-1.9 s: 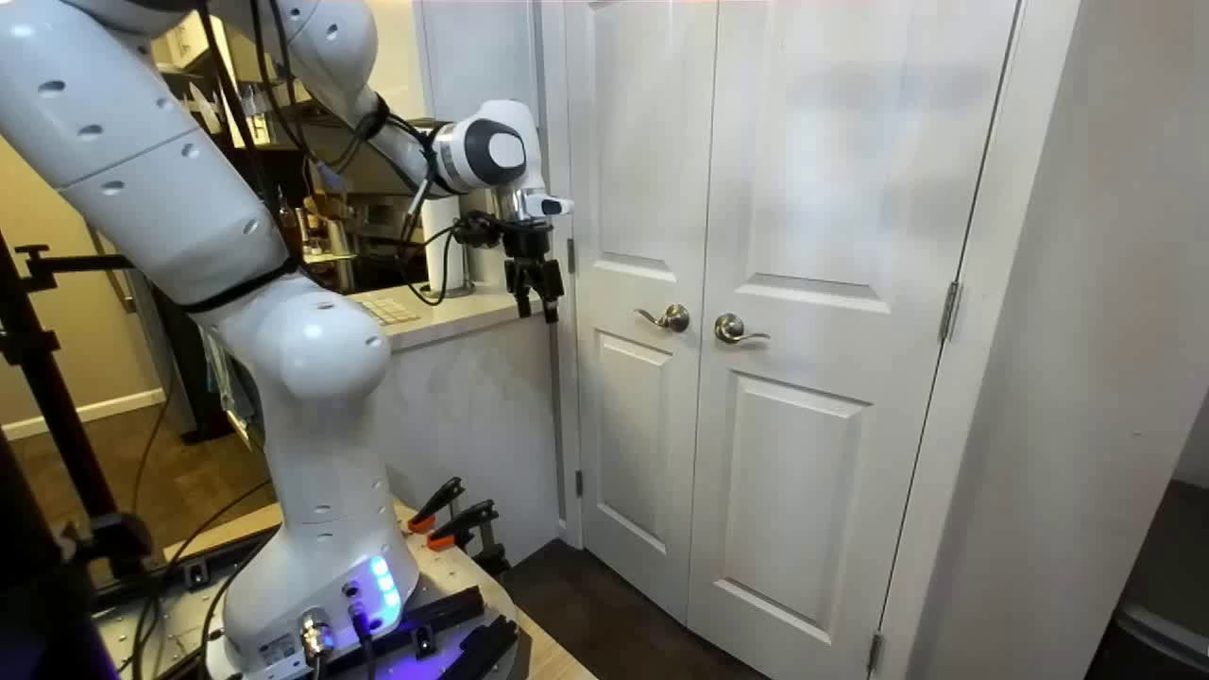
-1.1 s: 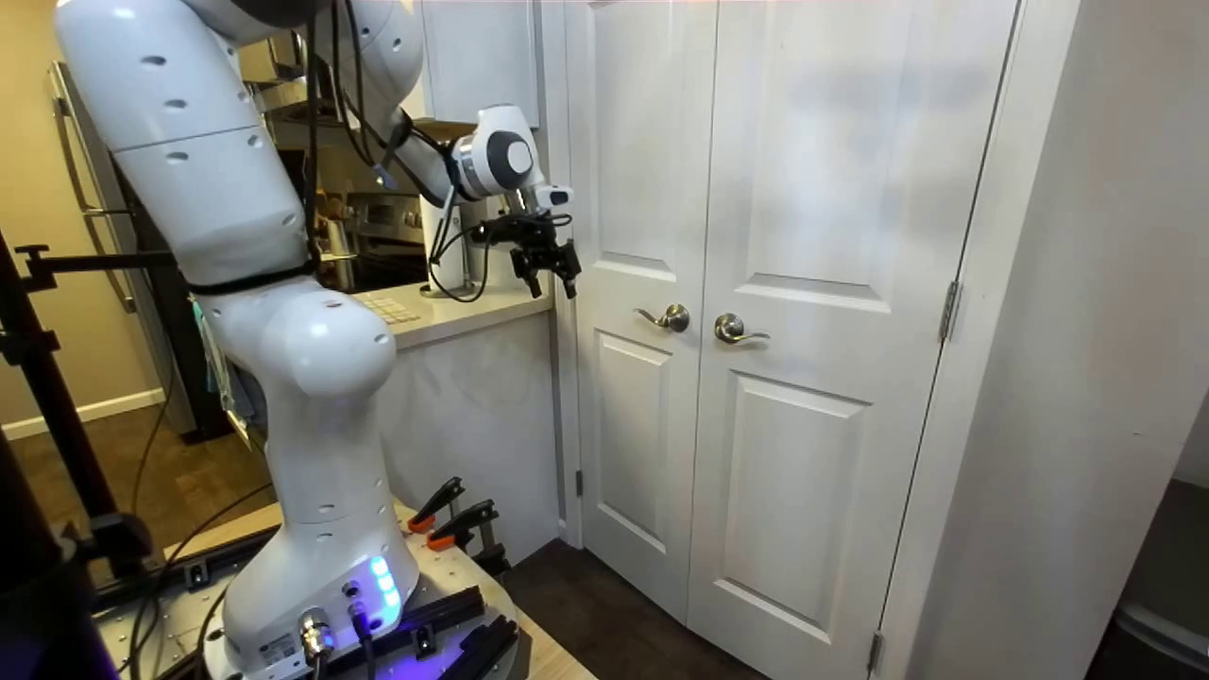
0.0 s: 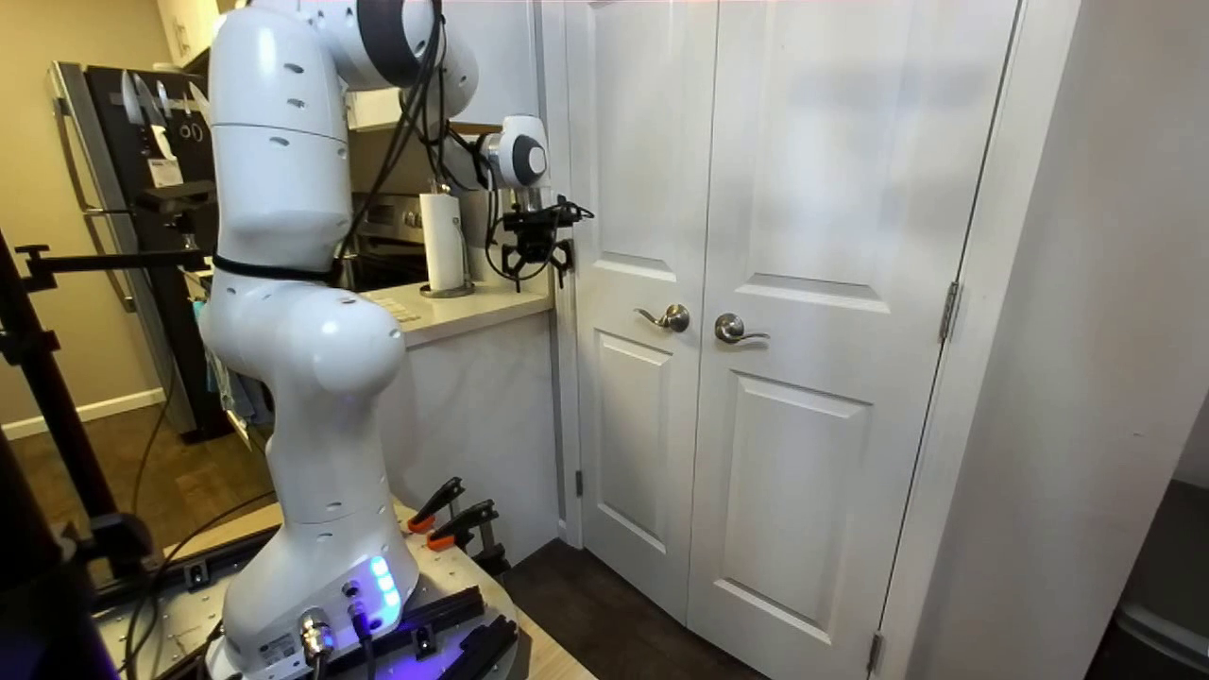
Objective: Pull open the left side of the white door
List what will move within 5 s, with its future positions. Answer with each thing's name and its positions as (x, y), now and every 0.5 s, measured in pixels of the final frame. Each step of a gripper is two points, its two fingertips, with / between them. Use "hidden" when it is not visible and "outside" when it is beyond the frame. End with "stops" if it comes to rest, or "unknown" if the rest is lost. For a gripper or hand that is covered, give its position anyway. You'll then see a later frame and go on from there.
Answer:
gripper: (560, 288)/(521, 292) (563, 289)/(525, 293) (562, 290)/(524, 294) (585, 289)/(548, 300) (616, 293)/(585, 310) (640, 289)/(612, 310) (647, 292)/(620, 313) (649, 306)/(622, 326) (648, 312)/(621, 331) (645, 315)/(616, 333) (637, 317)/(606, 332)

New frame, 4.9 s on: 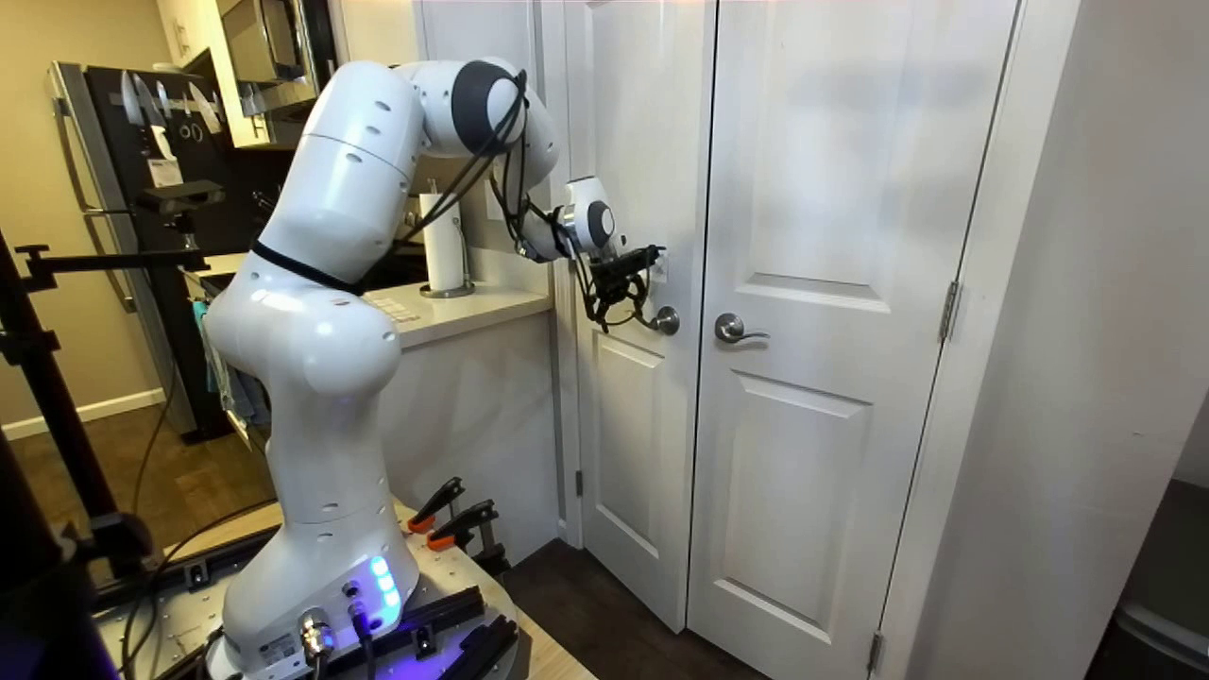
gripper: (639, 317)/(608, 332) (610, 318)/(577, 328) (563, 319)/(529, 325) (563, 320)/(528, 324) (572, 319)/(534, 321) (582, 320)/(539, 321) (606, 322)/(560, 327) (669, 303)/(622, 315) (685, 295)/(640, 307) (691, 293)/(646, 305) (688, 287)/(645, 298)

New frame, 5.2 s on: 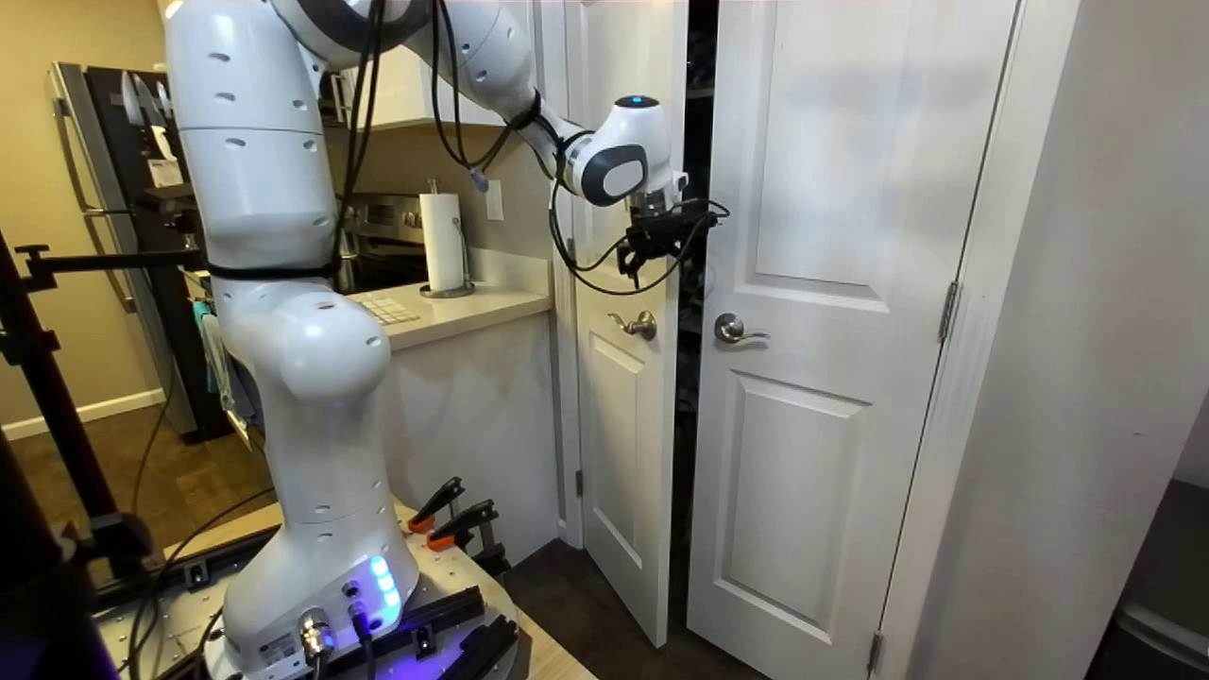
gripper: (680, 276)/(638, 286) (688, 260)/(648, 270) (692, 279)/(651, 286) (697, 274)/(657, 281) (683, 271)/(646, 276) (679, 275)/(642, 279) (674, 292)/(636, 295) (670, 299)/(631, 302) (682, 296)/(642, 301) (690, 280)/(650, 289) (679, 276)/(640, 282)

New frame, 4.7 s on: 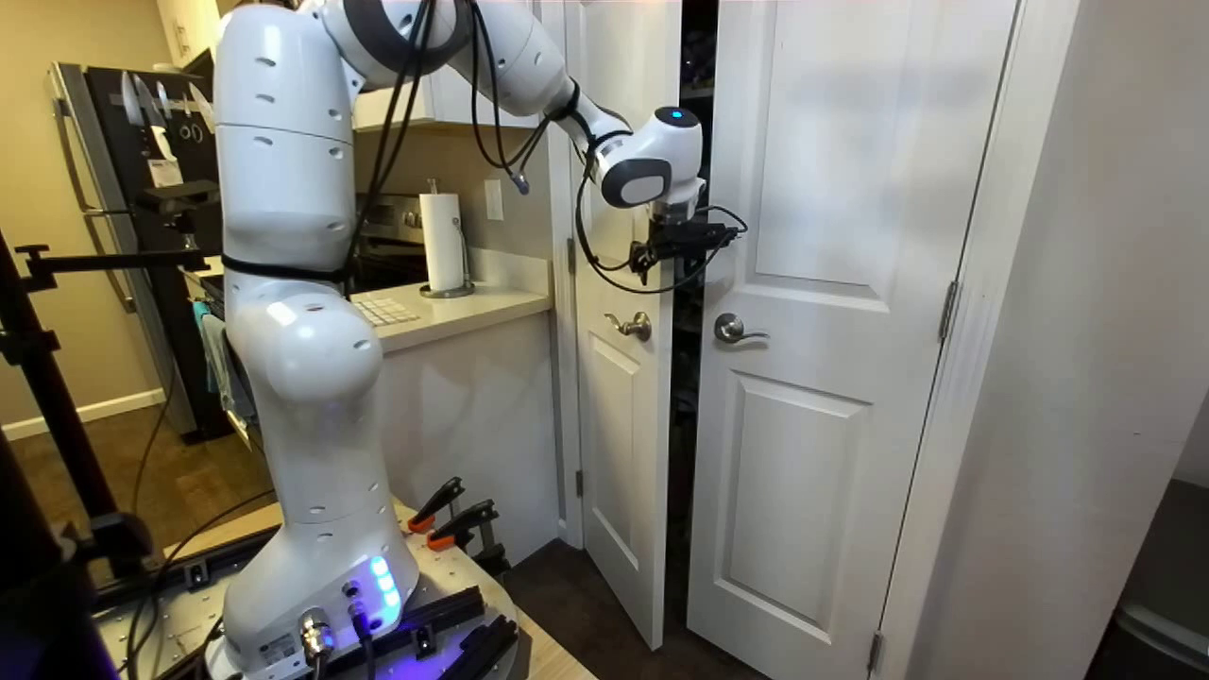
white panel door: (623, 304) (623, 304) (621, 304) (619, 306) (614, 307) (604, 312) (591, 316) (582, 314) (576, 309) (567, 304) (556, 299)
gripper: (684, 275)/(644, 283) (674, 279)/(634, 282) (668, 283)/(628, 281) (662, 288)/(622, 282) (653, 292)/(613, 283) (629, 310)/(590, 298) (607, 313)/(566, 301) (587, 314)/(546, 303) (576, 315)/(536, 304) (556, 315)/(518, 302) (530, 308)/(493, 293)

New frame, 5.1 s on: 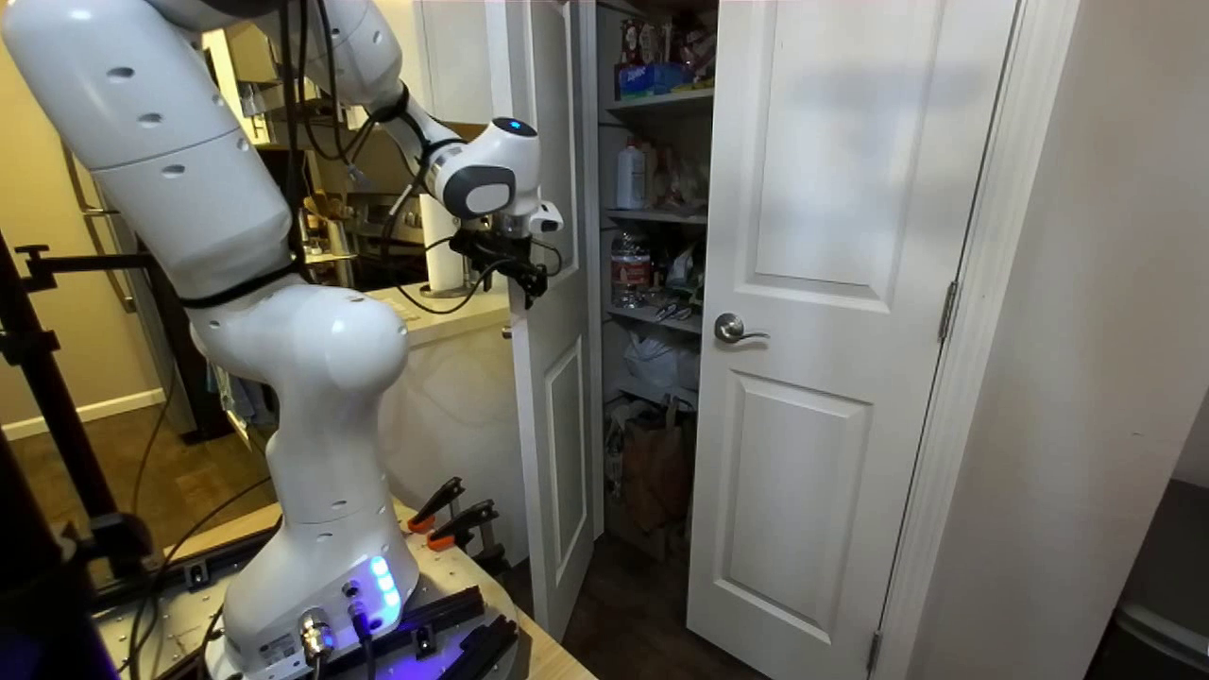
white panel door: (553, 298) (553, 298) (553, 298) (553, 298) (553, 298) (540, 294) (527, 291) stops
gripper: (526, 307)/(489, 291) (528, 307)/(492, 290) (561, 325)/(525, 309) (606, 297)/(568, 286) (591, 285)/(554, 273) (560, 271)/(522, 259) (533, 270)/(494, 257) (524, 268)/(485, 252) (540, 272)/(502, 254) (616, 293)/(575, 278) (633, 294)/(591, 278)

